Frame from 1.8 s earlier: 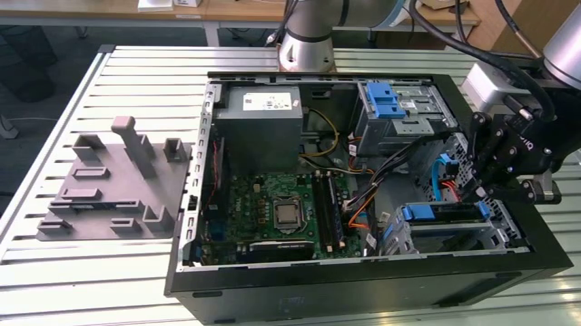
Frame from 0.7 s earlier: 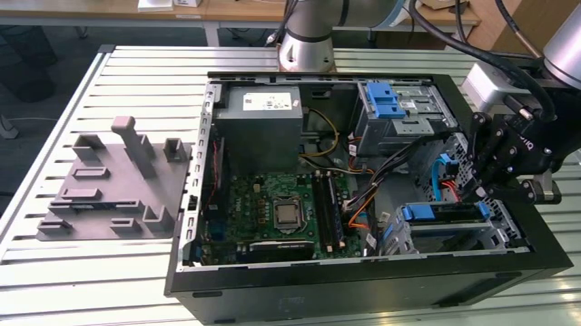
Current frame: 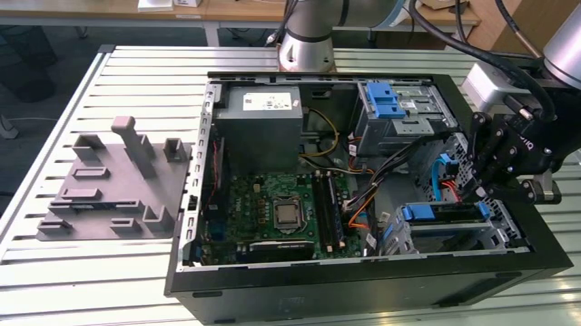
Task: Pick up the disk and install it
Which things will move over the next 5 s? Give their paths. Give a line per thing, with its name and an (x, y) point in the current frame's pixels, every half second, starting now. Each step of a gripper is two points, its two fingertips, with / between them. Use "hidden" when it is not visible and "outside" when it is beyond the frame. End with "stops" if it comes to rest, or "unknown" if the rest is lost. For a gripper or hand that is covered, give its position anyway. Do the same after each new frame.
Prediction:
black Robotiq gripper: (460, 194)/(464, 199) (464, 189)/(468, 196) (465, 186)/(470, 193) (464, 184)/(469, 191) (462, 181)/(467, 189) (460, 179)/(465, 186) (455, 176)/(461, 183) (452, 173)/(458, 180) (450, 168)/(456, 176) (448, 166)/(453, 174) (446, 165)/(451, 173)

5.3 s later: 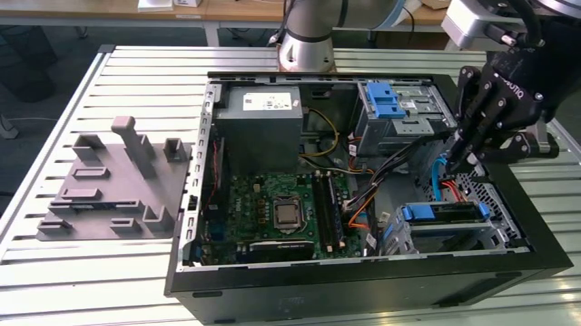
black Robotiq gripper: (446, 165)/(450, 172) (442, 155)/(450, 172) (441, 157)/(449, 174) (440, 162)/(447, 178) (439, 167)/(444, 180) (438, 172)/(442, 183) (438, 180)/(443, 189) (439, 185)/(443, 193) (439, 188)/(443, 197) (440, 192)/(444, 200) (440, 195)/(444, 204)

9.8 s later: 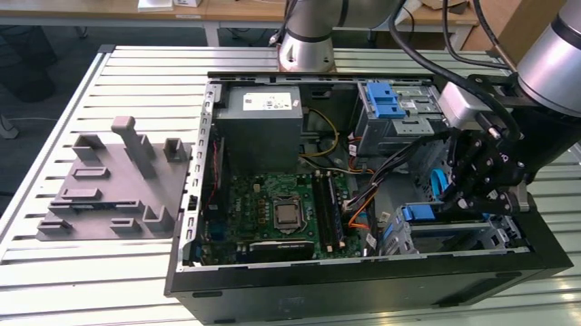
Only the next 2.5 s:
black Robotiq gripper: (439, 198)/(444, 211) (441, 197)/(446, 210) (442, 195)/(448, 208) (444, 192)/(450, 206) (446, 190)/(451, 203) (447, 189)/(452, 201)

